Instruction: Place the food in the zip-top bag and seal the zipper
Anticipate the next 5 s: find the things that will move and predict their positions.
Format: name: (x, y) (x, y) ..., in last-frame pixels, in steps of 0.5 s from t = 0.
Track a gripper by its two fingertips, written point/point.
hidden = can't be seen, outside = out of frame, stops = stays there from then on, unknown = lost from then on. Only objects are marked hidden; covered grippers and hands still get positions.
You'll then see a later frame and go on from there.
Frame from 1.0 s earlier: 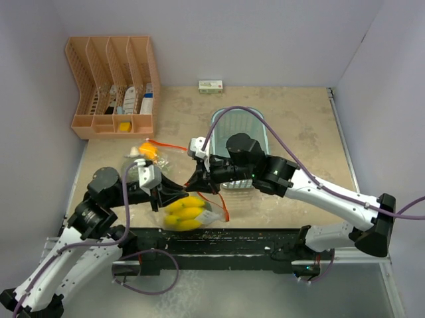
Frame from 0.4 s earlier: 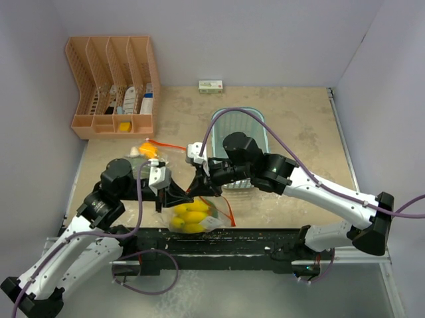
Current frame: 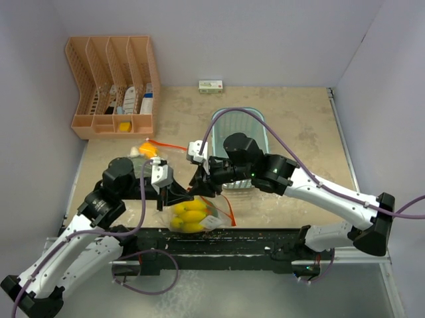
clear zip-top bag with bananas and other food: (198, 212) (198, 211) (198, 211) (198, 211) (197, 210) (192, 209) (186, 205) (178, 197) (172, 187) (174, 184) (175, 185)
robot's left gripper: (194, 196)/(194, 196) (193, 193)/(193, 193) (193, 193)/(193, 193) (193, 192)/(193, 192) (191, 190)/(191, 190) (189, 188)/(189, 188) (180, 181)/(180, 181) (160, 168)/(160, 168) (146, 159)/(146, 159) (158, 156)/(158, 156) (146, 147)/(170, 154)
robot's right gripper: (188, 194)/(189, 186) (192, 194)/(194, 175) (189, 191)/(191, 178) (189, 187)/(190, 182) (191, 185)/(191, 184) (198, 186)/(199, 185) (210, 192)/(210, 191) (211, 194)/(211, 194) (215, 197)/(215, 197) (216, 191)/(233, 175) (219, 175)/(241, 164)

